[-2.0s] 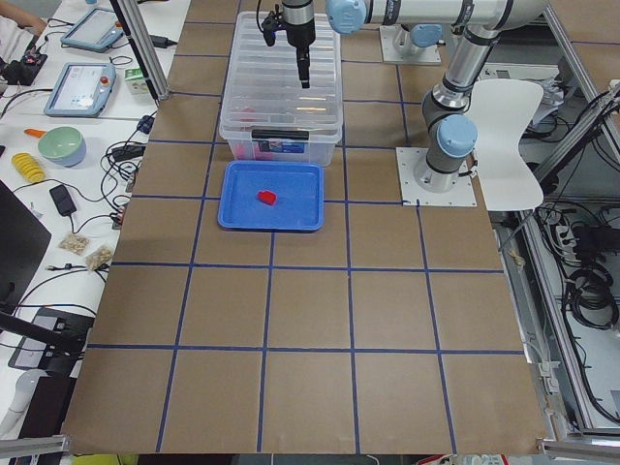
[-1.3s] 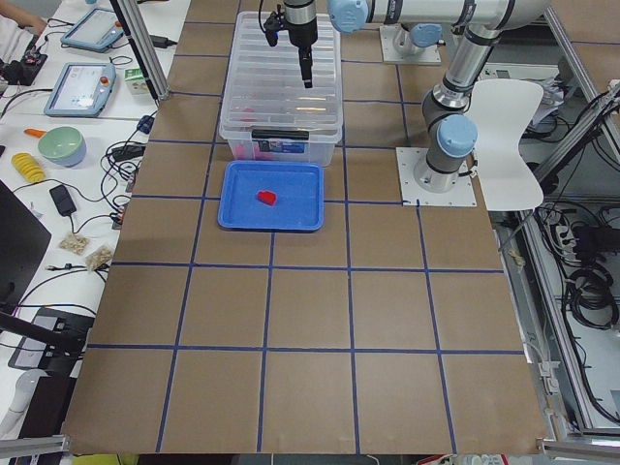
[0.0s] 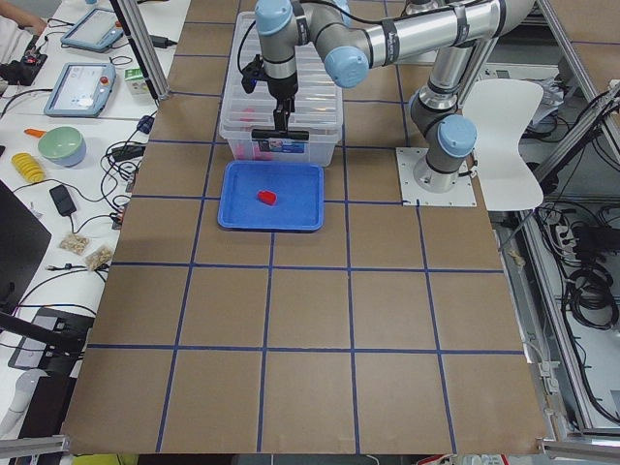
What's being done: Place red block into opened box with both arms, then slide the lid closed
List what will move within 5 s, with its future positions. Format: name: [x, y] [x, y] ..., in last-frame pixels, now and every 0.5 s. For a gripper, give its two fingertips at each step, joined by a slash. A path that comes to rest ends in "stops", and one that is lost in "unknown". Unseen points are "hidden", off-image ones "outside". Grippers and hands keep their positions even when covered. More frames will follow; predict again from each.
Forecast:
red block: [266, 198] [266, 198] [266, 198] [266, 198] [267, 198] [268, 198] [263, 180] [256, 153] [251, 122] [260, 114] [269, 112]
clear ribbed plastic lid: [283, 73] [284, 67] [284, 59] [285, 51] [286, 44] [287, 38] [287, 35] stops
robot's left gripper: [285, 138]/[291, 115] [273, 176]/[281, 153] [260, 196]/[269, 174] [258, 204]/[268, 182] [263, 208]/[273, 186] [268, 209]/[276, 190] [267, 203]/[271, 195] [249, 179]/[254, 171] [256, 132]/[258, 124] [271, 112]/[272, 104] [278, 120]/[278, 112]
robot's right gripper: [278, 22]/[279, 10] [278, 21]/[278, 8] [277, 14]/[278, 2] [278, 7]/outside [279, 1]/outside outside outside outside outside outside outside

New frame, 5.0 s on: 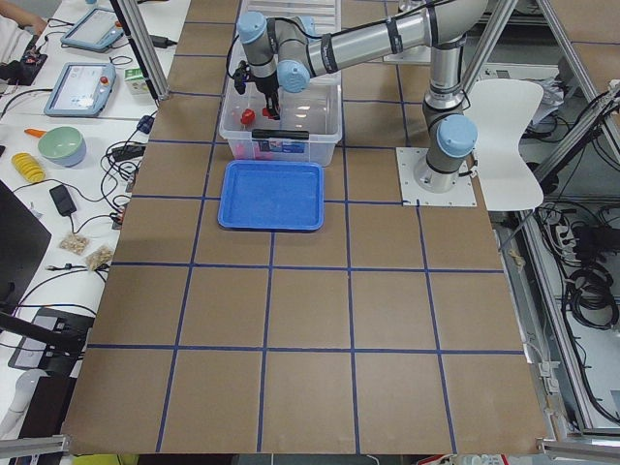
robot's left gripper: [279, 120]/[279, 113] [285, 127]/[285, 119] [284, 135]/[284, 128] [284, 142]/[284, 135] [285, 145]/[285, 138] [281, 146]/[281, 128] [273, 126]/[274, 107] [274, 97]/[276, 78] [288, 81]/[290, 62] [296, 82]/[298, 63] [304, 85]/[305, 66]

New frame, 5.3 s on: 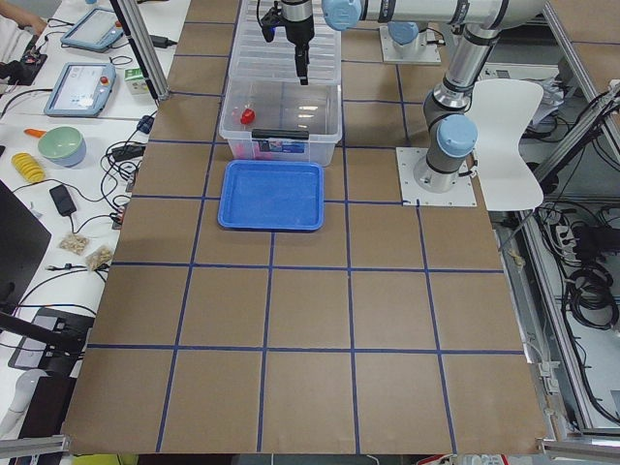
clear ribbed plastic lid: [287, 32] [287, 32] [287, 32] [287, 36] [286, 44] [286, 53] [285, 62] [284, 69] stops
robot's right gripper: outside outside outside outside outside [294, 3]/outside [292, 12]/[293, 0] [291, 17]/[292, 5] [286, 9]/outside outside outside

